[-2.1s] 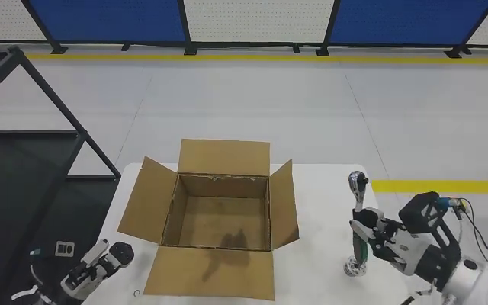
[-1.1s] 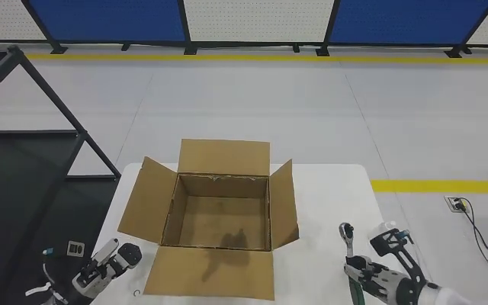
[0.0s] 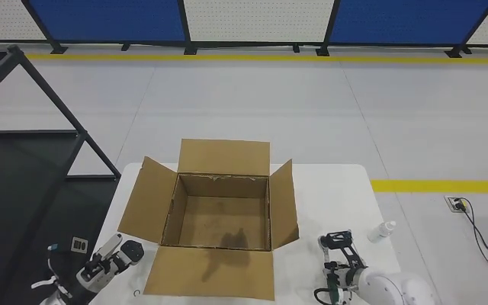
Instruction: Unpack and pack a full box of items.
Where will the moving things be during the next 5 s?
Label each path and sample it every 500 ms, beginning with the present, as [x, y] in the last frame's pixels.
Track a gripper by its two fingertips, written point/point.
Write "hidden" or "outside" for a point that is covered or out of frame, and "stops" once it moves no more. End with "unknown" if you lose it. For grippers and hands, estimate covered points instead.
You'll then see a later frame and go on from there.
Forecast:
robot's left gripper: [139, 246]/[116, 236] [138, 246]/[115, 237] [136, 247]/[112, 238] [137, 248]/[112, 239] [135, 248]/[110, 240] [137, 246]/[114, 236] [142, 244]/[120, 234] [145, 248]/[124, 239] [145, 247]/[124, 239] [123, 261]/[93, 262] [123, 261]/[93, 261]
robot's right gripper: [327, 271]/[329, 271] [330, 271]/[332, 271] [327, 268]/[329, 267] [329, 275]/[331, 274] [326, 274]/[332, 273] [323, 269]/[339, 266] [338, 271]/[338, 271] [335, 267]/[342, 259] [329, 285]/[357, 250] [326, 274]/[357, 238] [326, 274]/[357, 238]

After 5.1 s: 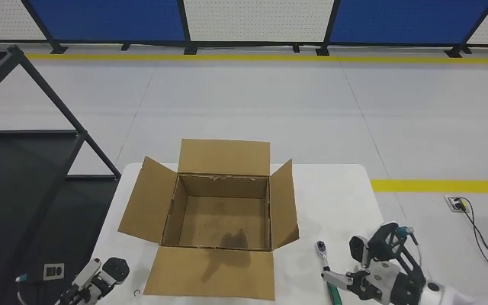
green-handled ratchet wrench: [329, 277] [329, 277] [329, 277] [329, 277] [329, 277] [331, 275] [334, 272] [336, 270] [334, 272] [332, 274] [331, 275]
robot's left gripper: [123, 262]/[93, 262] [109, 272]/[69, 274] [111, 273]/[71, 275] [109, 270]/[68, 272] stops
robot's right gripper: [322, 278]/[353, 242] [302, 287]/[340, 260] [300, 275]/[339, 255] [308, 275]/[344, 260] [317, 270]/[334, 264] [319, 274]/[334, 268] [326, 267]/[327, 266] [334, 258]/[336, 258] [329, 265]/[330, 264] [329, 268]/[331, 267] [325, 271]/[334, 267]

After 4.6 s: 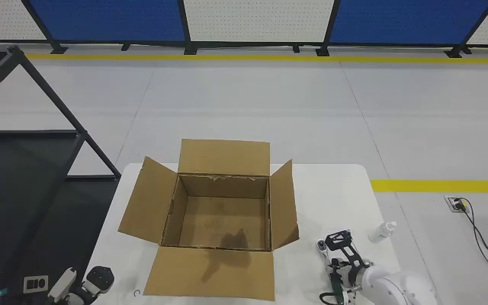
green-handled ratchet wrench: [332, 274] [331, 275] [330, 274] [337, 265] [344, 256] [348, 245] [351, 237] [324, 229] [263, 209] [231, 200] [228, 201]
robot's left gripper: [109, 270]/[68, 272] [109, 270]/[68, 272] [109, 270]/[68, 272] [109, 270]/[68, 272] [109, 270]/[68, 272] [109, 270]/[68, 272] [109, 270]/[68, 272] [110, 269]/[72, 268] [117, 273]/[80, 272] stops
robot's right gripper: [328, 268]/[332, 267] [324, 272]/[335, 268] [327, 270]/[330, 269] [332, 254]/[335, 253] [338, 249]/[341, 248] [346, 237]/[348, 237] [346, 229]/[347, 227] [324, 227]/[325, 225] [246, 201]/[248, 199] [226, 194]/[228, 192] [223, 195]/[225, 193]

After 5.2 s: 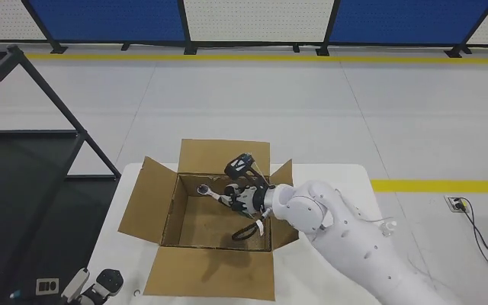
green-handled ratchet wrench: [227, 202] [217, 210] [220, 217] [223, 230] [224, 235] stops
robot's right gripper: [222, 197]/[224, 195] [212, 204]/[214, 203] [212, 207]/[212, 207] [214, 207]/[215, 207] [201, 196]/[201, 196] [200, 205]/[200, 205] [230, 234]/[230, 233] [259, 247]/[265, 218] [267, 279]/[284, 204] [352, 278]/[386, 222] [373, 288]/[406, 251]

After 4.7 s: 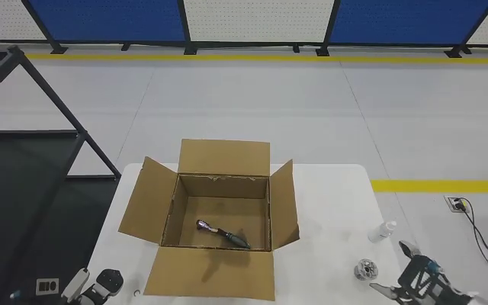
round silver metal part: [365, 270] [365, 270] [365, 270] [363, 267] [343, 254] [287, 233] [256, 218] [243, 207] [231, 197] hidden hidden
robot's left gripper: [118, 273]/[81, 272] [118, 273]/[81, 272] [118, 273]/[81, 272] [118, 273]/[81, 272] [118, 273]/[81, 272] [118, 273]/[81, 272] [118, 273]/[81, 272] [117, 272]/[79, 271] [97, 271]/[51, 272] [97, 271]/[51, 272] [102, 269]/[58, 269]
robot's right gripper: [370, 289]/[403, 241] [373, 288]/[406, 251] [357, 289]/[384, 253] [359, 278]/[379, 256] [344, 261]/[354, 243] [277, 241]/[289, 216] [260, 236]/[272, 212] [241, 242]/[250, 216] [214, 210]/[224, 190] [218, 204]/[228, 188] [218, 209]/[229, 194]

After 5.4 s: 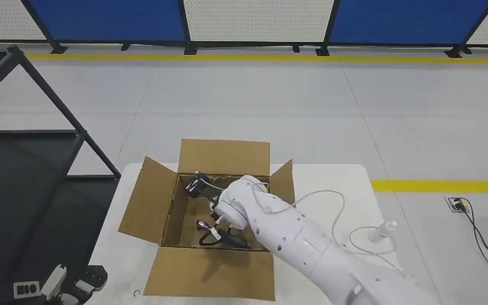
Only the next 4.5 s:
robot's left gripper: [101, 269]/[57, 269] [101, 269]/[57, 269] [101, 269]/[57, 269] [101, 269]/[57, 269] [101, 269]/[57, 269] [101, 269]/[57, 269] [112, 279]/[81, 273] [151, 295]/[145, 282] [167, 288]/[166, 282] [165, 283]/[165, 283]
robot's right gripper: [214, 212]/[225, 199] [216, 212]/[228, 201] [215, 217]/[235, 201] [203, 213]/[235, 187] [191, 201]/[224, 173] [184, 197]/[220, 164] [198, 203]/[238, 167] [230, 188]/[281, 160] [250, 189]/[302, 169] [279, 190]/[331, 177]

